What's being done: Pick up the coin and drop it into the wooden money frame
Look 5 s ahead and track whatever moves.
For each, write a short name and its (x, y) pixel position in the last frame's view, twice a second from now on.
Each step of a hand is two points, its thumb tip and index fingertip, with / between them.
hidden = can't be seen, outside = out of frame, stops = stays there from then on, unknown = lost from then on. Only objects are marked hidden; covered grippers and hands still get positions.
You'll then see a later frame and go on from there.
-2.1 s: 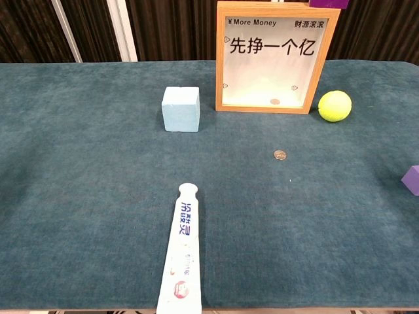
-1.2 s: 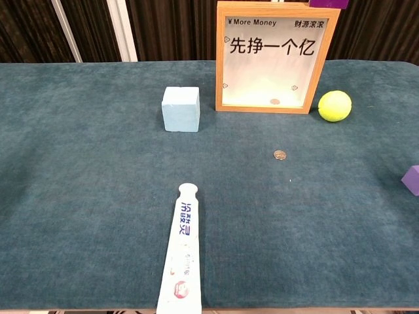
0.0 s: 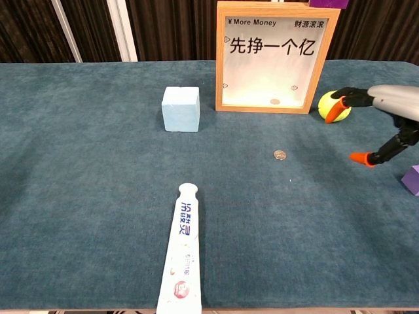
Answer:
right robot hand: (350, 156)/(326, 122) (324, 165)/(305, 128) (305, 161)/(292, 135) (293, 161)/(284, 142) (286, 162)/(278, 147) (285, 164)/(277, 150) (285, 164)/(278, 152) (284, 164)/(278, 153) (281, 163)/(280, 157) (277, 153)/(280, 150) (274, 151)/(277, 148)

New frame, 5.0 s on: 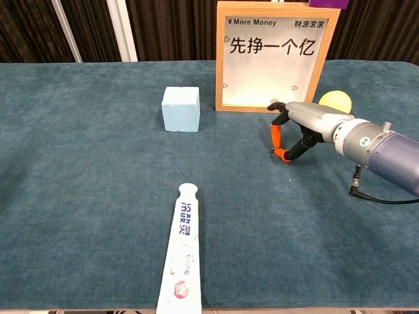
small metal coin: (276, 150) (273, 144) (280, 105) (305, 22) hidden hidden hidden hidden hidden hidden (283, 0)
right robot hand: (274, 151)/(277, 148) (271, 145)/(274, 142) (280, 105)/(283, 101) (306, 21)/(310, 16) outside outside outside outside outside outside outside

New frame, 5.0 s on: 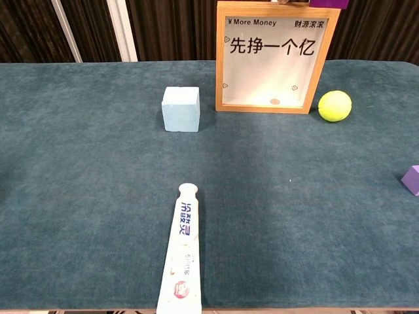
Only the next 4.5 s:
small metal coin: (283, 0) (283, 1) (284, 1) (263, 87) (261, 99) stops

